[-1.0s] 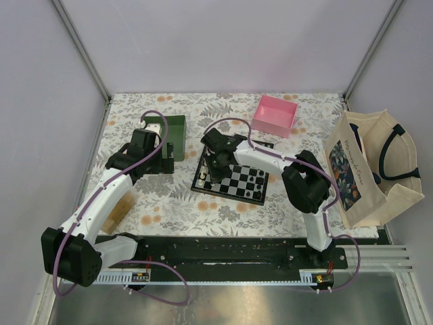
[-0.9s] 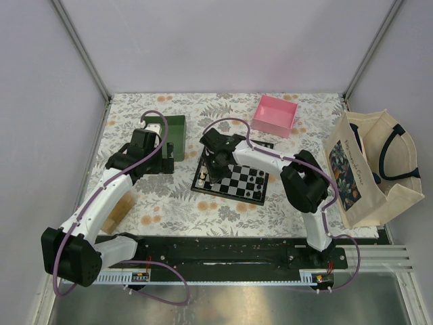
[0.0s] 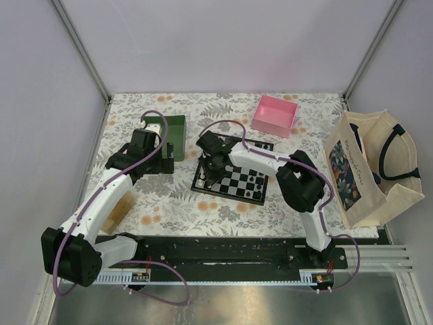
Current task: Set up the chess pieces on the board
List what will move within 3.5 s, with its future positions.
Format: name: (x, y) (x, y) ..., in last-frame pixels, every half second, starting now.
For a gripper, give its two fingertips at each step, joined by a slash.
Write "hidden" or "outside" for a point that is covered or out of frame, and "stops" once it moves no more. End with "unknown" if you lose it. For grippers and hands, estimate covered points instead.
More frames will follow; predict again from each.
robot's right gripper: (208, 185)/(211, 184) (207, 183)/(212, 182) (218, 181)/(220, 180) (220, 178)/(221, 178) (216, 178)/(217, 178) (213, 177)/(215, 177) (219, 174)/(221, 173) (261, 142)/(274, 144)

